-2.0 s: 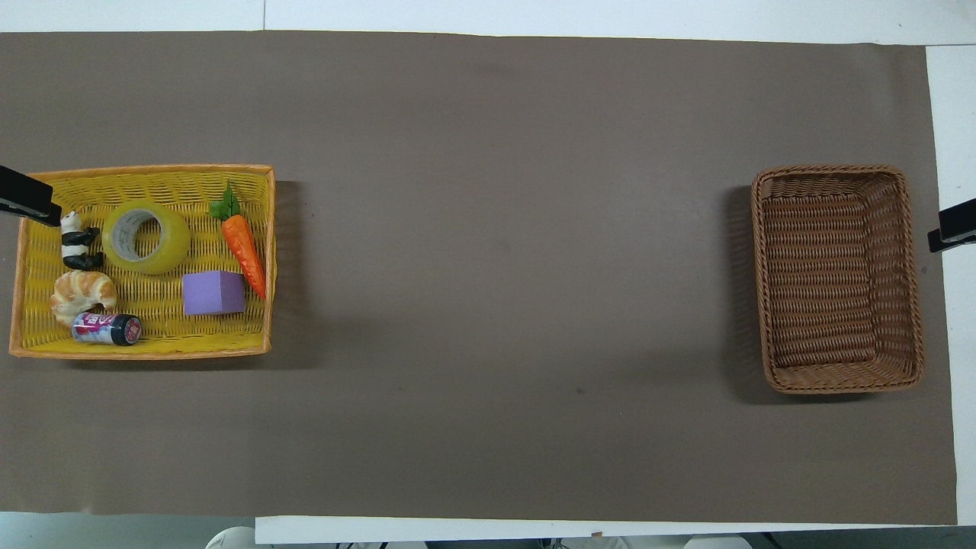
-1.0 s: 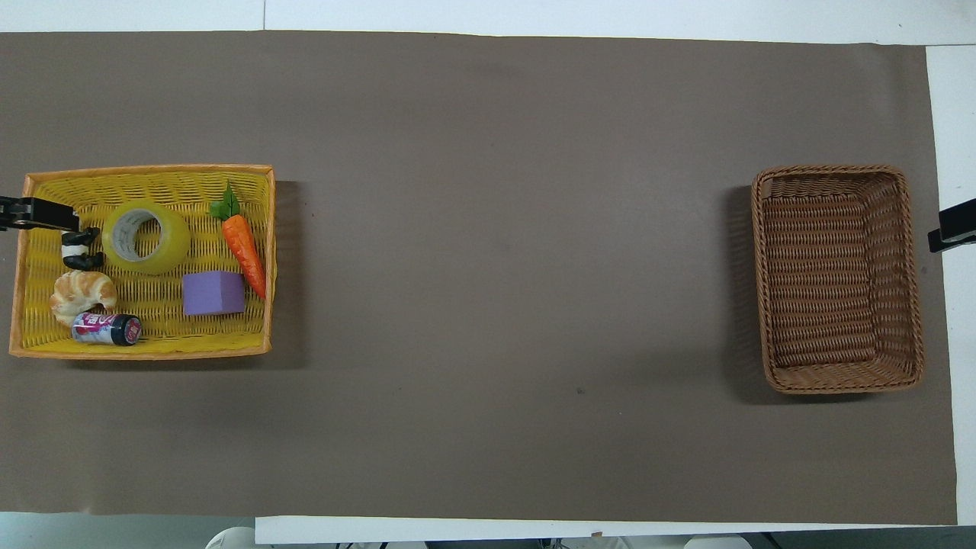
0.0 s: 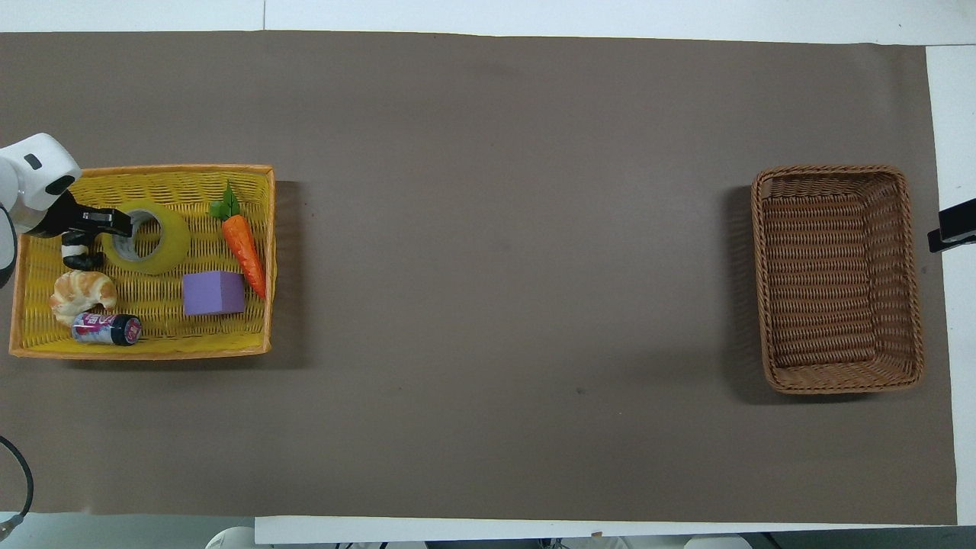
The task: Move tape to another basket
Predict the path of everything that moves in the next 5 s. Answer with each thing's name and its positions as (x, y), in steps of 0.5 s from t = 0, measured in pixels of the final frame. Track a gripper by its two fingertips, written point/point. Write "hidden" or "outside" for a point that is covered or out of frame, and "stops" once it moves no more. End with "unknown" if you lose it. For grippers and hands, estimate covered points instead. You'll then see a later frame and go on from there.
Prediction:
yellow tape roll: (146, 236) (146, 236) (149, 237) (146, 217) (340, 206) (398, 215) stops
robot's left gripper: (123, 228)/(85, 227) (140, 241)/(107, 239) (134, 240)/(122, 239) (123, 217)/(110, 216) (331, 217)/(318, 219) (378, 223)/(364, 226) stops
robot's right gripper: outside/(936, 242) outside/(936, 242) outside/(936, 242) outside/(936, 242) outside/(936, 242) outside/(936, 242) (957, 238)/(881, 241) (731, 217)/(697, 203) (540, 209)/(509, 184) (478, 228)/(450, 197) (455, 235)/(422, 208)

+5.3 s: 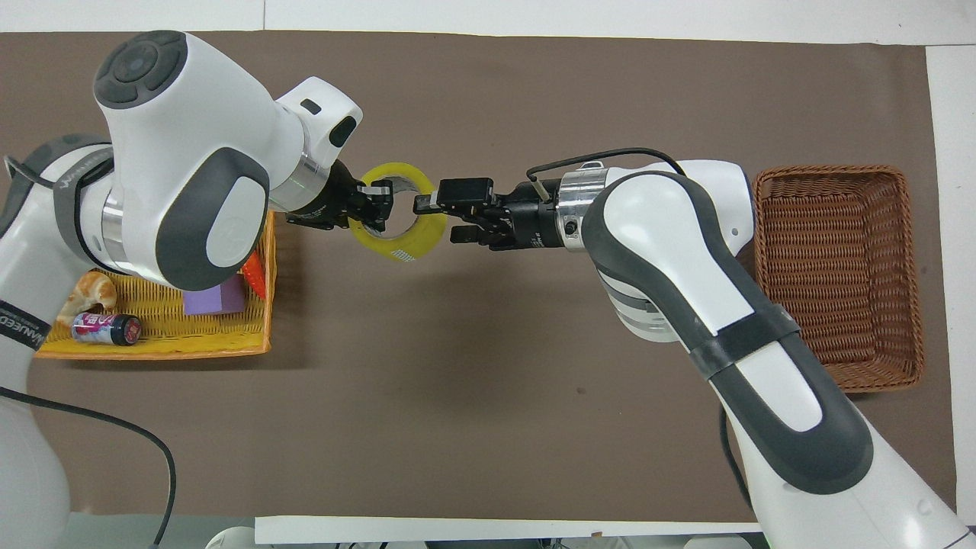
yellow tape roll: (396, 212) (396, 214) (398, 215) (401, 210) (511, 189) (748, 224) (820, 268) (822, 284) (819, 293) (821, 292) (835, 289)
robot's left gripper: (377, 221)/(363, 224) (377, 224)/(363, 226) (379, 224)/(363, 227) (330, 208)/(269, 225) (80, 187)/(2, 205) outside outside (21, 205)/outside (40, 201)/outside (55, 200)/outside (78, 212)/outside
robot's right gripper: (452, 233)/(418, 206) (437, 231)/(411, 213) (435, 228)/(414, 214) (438, 226)/(418, 211) (518, 202)/(502, 188) (785, 230)/(781, 219) (850, 276)/(845, 272) (852, 290)/(847, 288) (844, 294)/(838, 294) (847, 290)/(838, 292) (872, 280)/(854, 289)

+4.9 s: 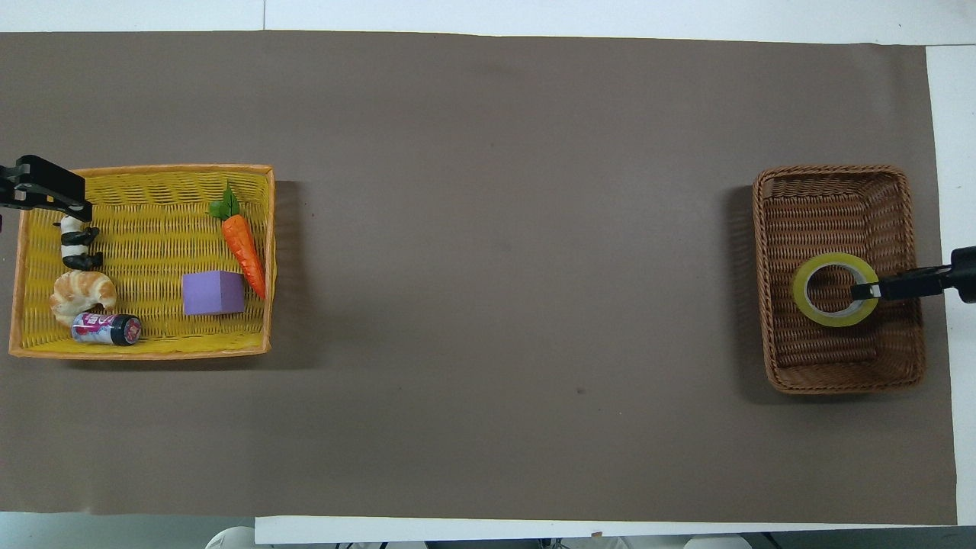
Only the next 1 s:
robot's right gripper: (867, 284)/(850, 291) (923, 246)/(886, 268) (967, 255)/(898, 267)

